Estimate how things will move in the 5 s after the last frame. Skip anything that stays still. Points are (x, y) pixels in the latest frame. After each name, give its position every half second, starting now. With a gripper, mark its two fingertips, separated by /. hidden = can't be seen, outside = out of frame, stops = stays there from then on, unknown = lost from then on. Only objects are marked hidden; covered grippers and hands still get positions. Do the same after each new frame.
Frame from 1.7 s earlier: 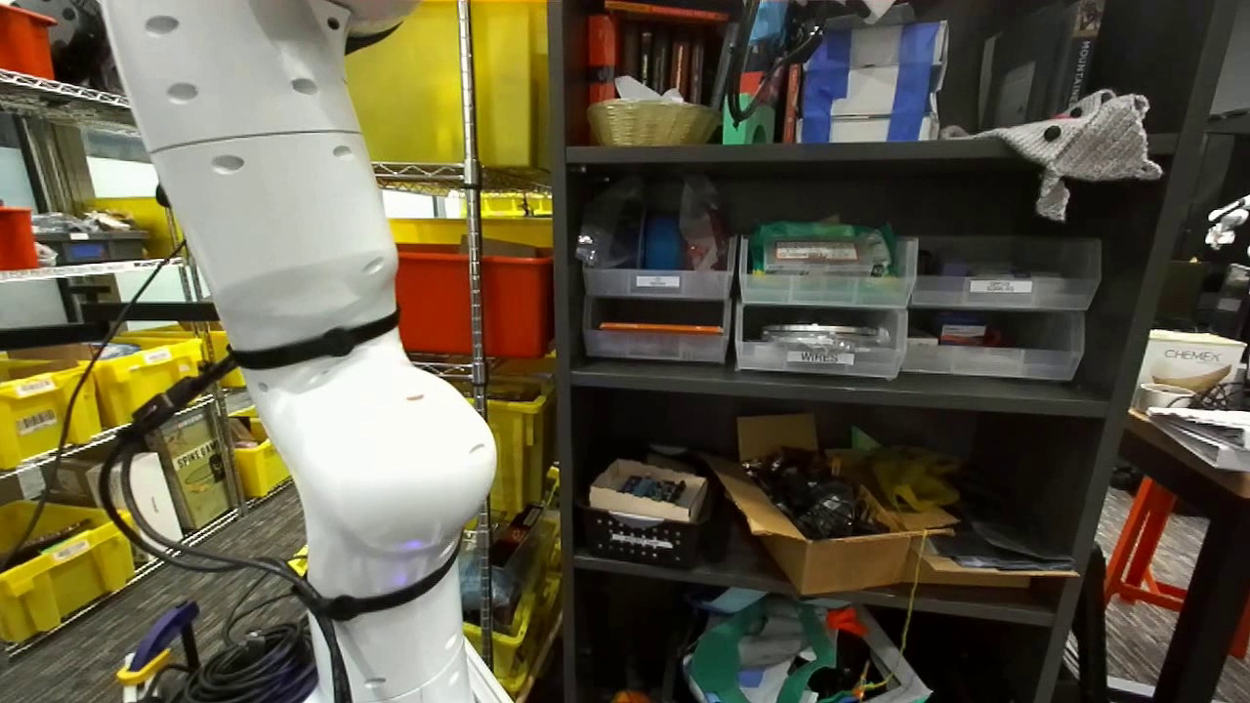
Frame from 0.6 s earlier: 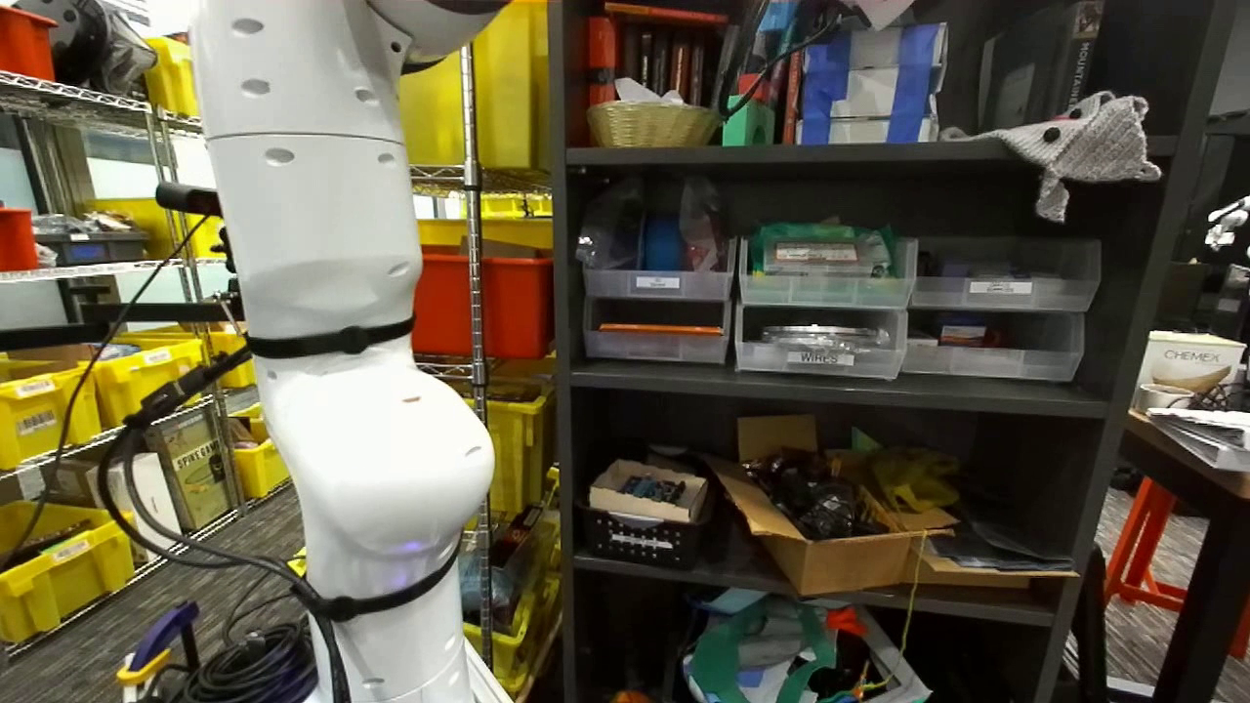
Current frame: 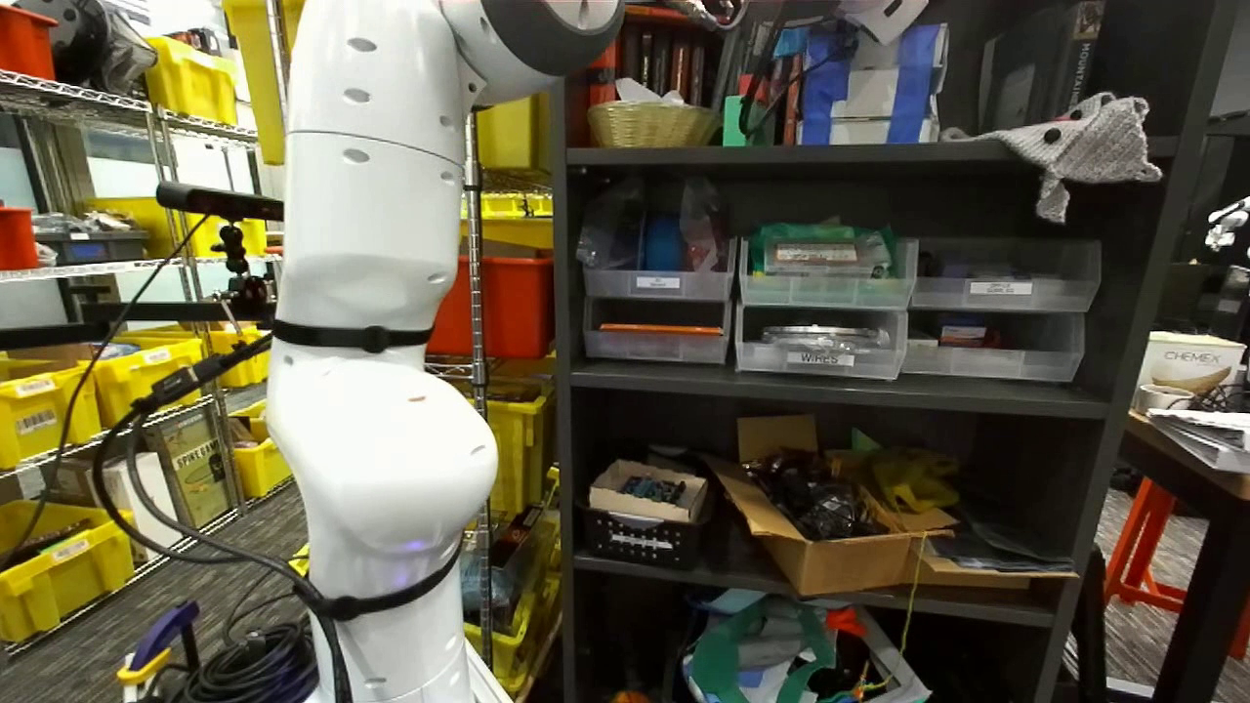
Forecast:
gripper: (844, 38)/outside (860, 7)/outside outside outside outside outside outside outside outside outside outside

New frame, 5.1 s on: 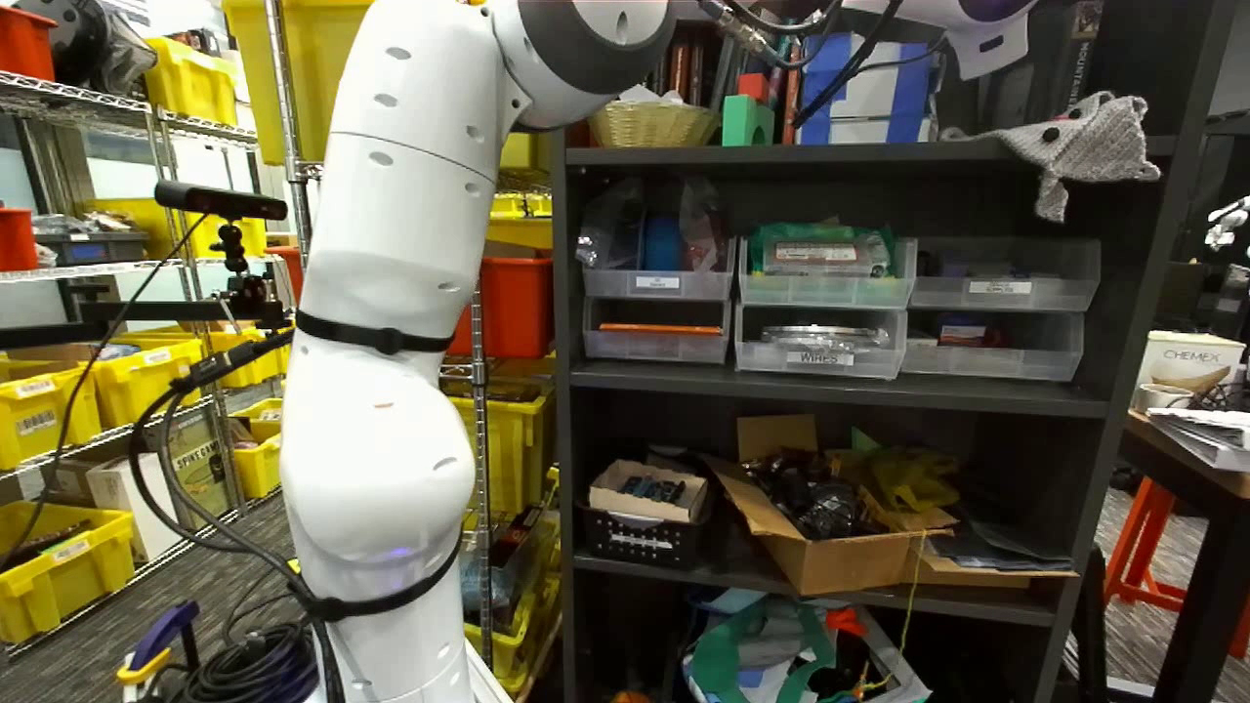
gripper: (957, 0)/outside outside outside outside outside outside outside outside outside outside outside

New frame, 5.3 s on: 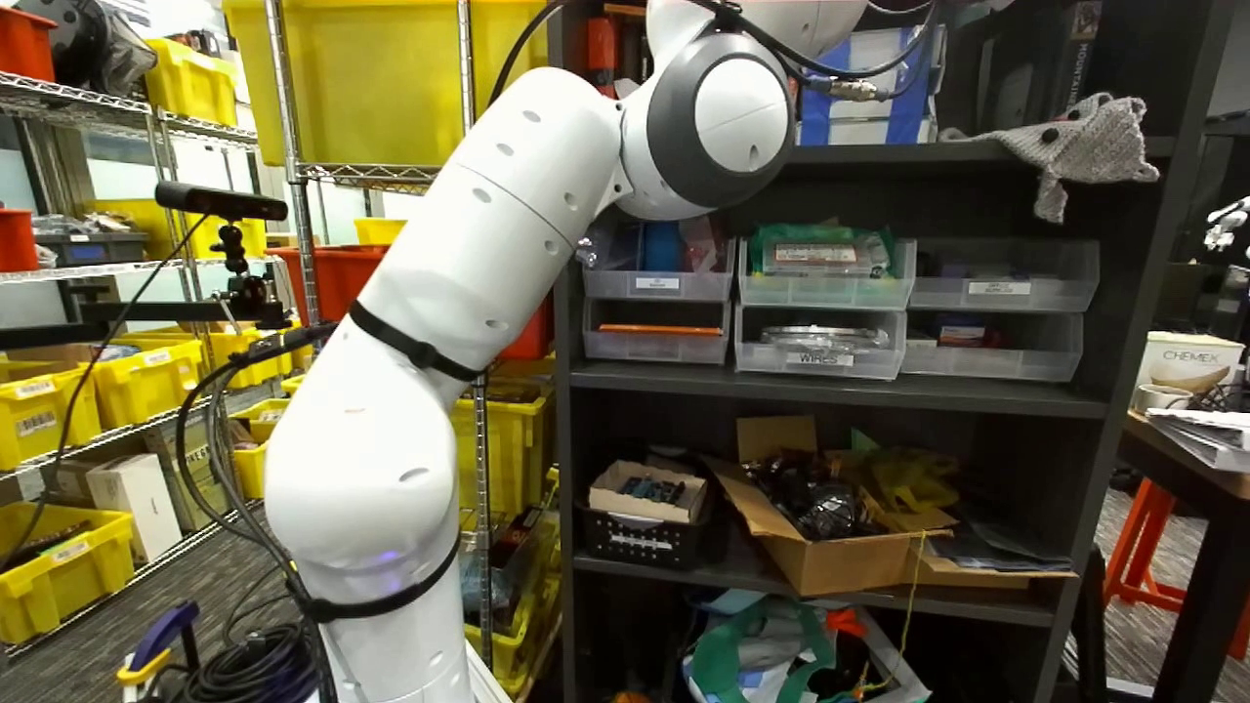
gripper: outside outside (965, 22)/(968, 21) (959, 51)/(962, 51) (958, 70)/(960, 69) (954, 74)/(961, 72) (941, 73)/(983, 64) (936, 63)/(1003, 49) (949, 37)/(1018, 20) (957, 25)/(1029, 2) outside

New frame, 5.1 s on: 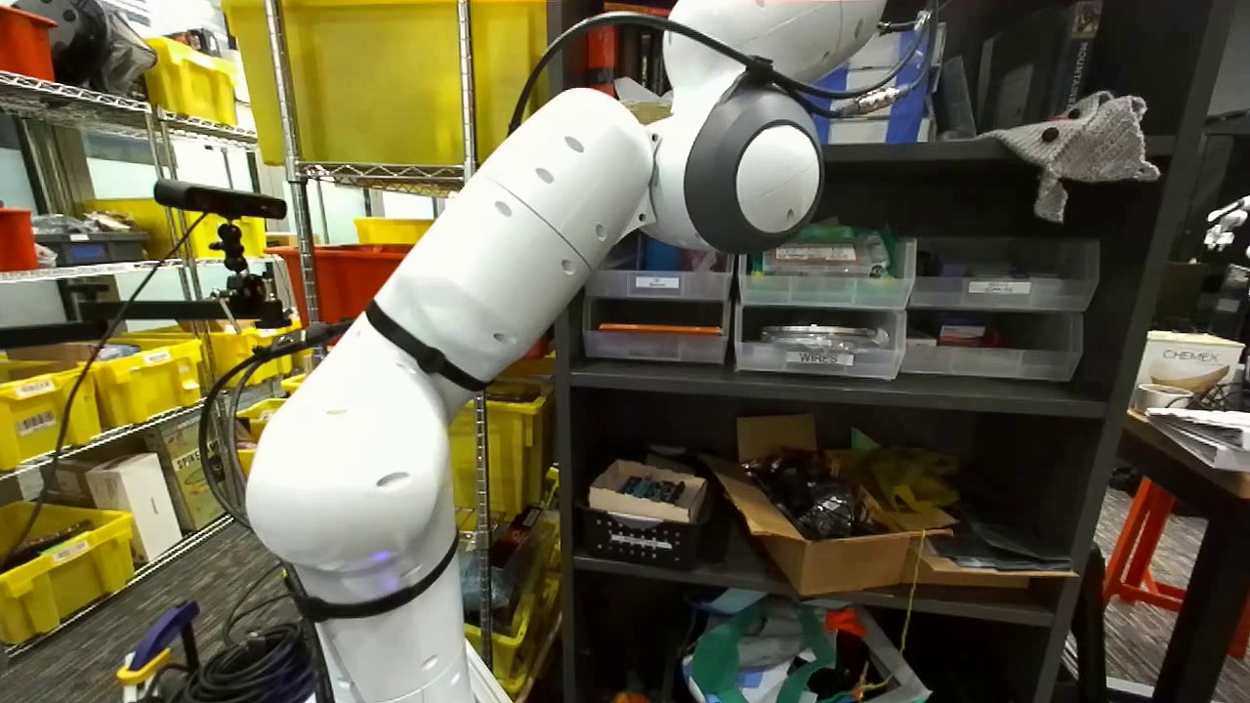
gripper: outside outside (949, 6)/outside (933, 37)/outside (907, 71)/(949, 45) (877, 97)/(915, 79) (877, 102)/(915, 83) (882, 107)/(918, 88) (926, 128)/(954, 98) (942, 161)/(961, 130) (949, 183)/(964, 152)

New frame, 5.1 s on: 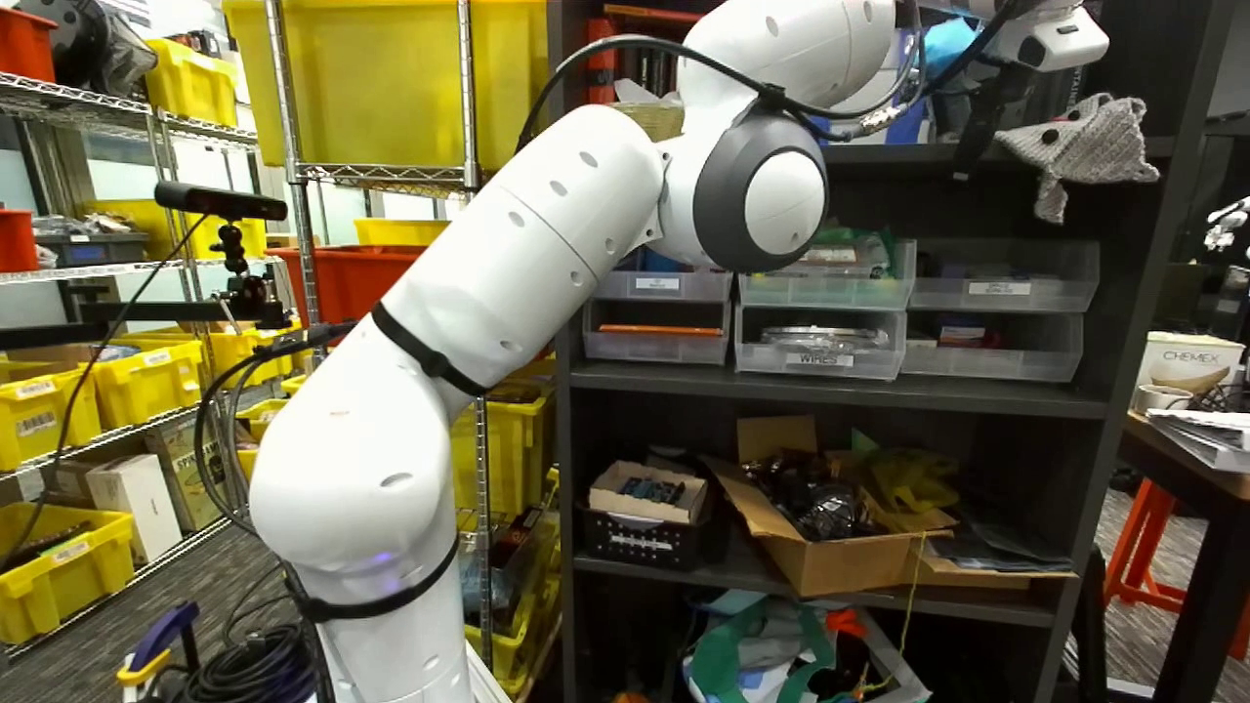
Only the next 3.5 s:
gripper: (953, 192)/(967, 162) (970, 243)/(981, 216) (985, 278)/(991, 253) (987, 291)/(986, 271) (1010, 274)/(999, 251) (1018, 268)/(1003, 243) (1004, 298)/(986, 276) (1065, 349)/(1031, 319)

